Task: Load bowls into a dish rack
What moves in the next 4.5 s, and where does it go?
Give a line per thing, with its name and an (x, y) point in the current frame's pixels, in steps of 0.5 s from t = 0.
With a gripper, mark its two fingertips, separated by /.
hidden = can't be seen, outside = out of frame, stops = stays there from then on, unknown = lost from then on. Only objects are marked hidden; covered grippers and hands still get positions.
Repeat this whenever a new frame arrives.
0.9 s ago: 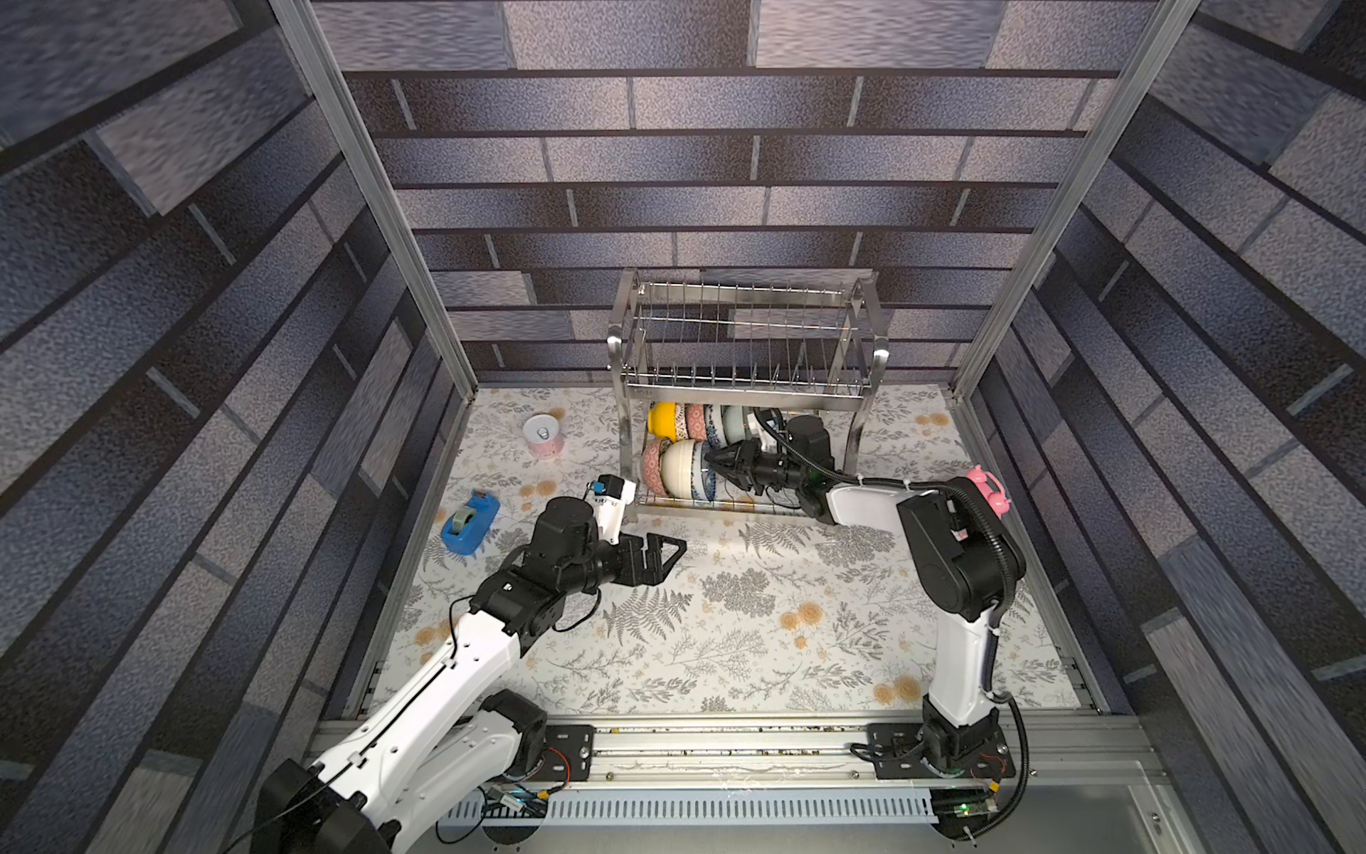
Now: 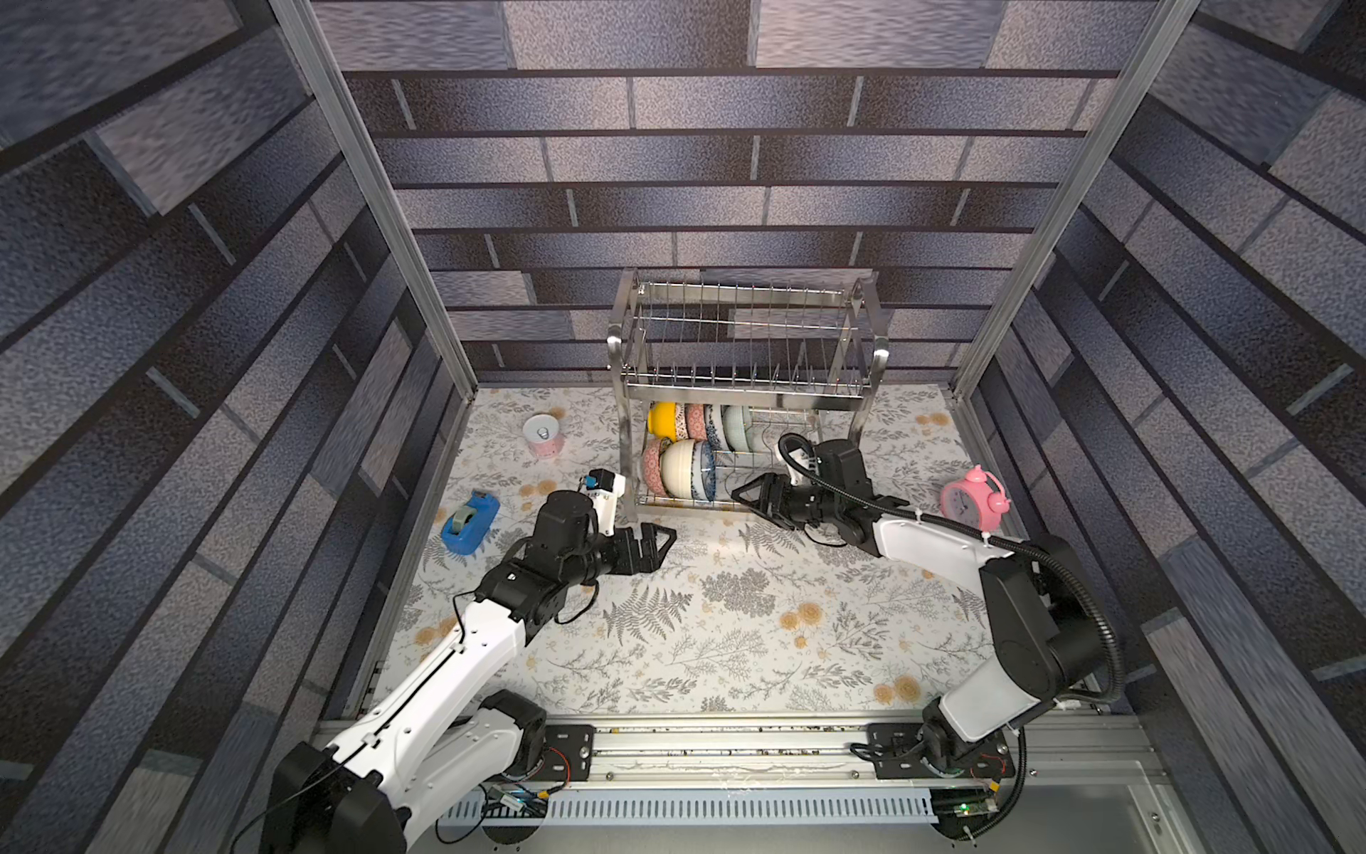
robot's left gripper: (630, 536)/(674, 535) (625, 532)/(669, 529) (614, 526)/(660, 522) (583, 517)/(632, 506) (541, 514)/(590, 495) (508, 514)/(557, 489) (483, 510)/(532, 483) (478, 526)/(527, 502) (506, 513)/(557, 500) (503, 510)/(553, 496)
robot's right gripper: (732, 496)/(749, 506) (743, 506)/(771, 515) (760, 520)/(797, 524) (803, 522)/(851, 520) (855, 524)/(915, 527) (876, 507)/(938, 515) (876, 498)/(932, 509) (870, 486)/(923, 495) (879, 492)/(932, 500) (865, 495)/(914, 499)

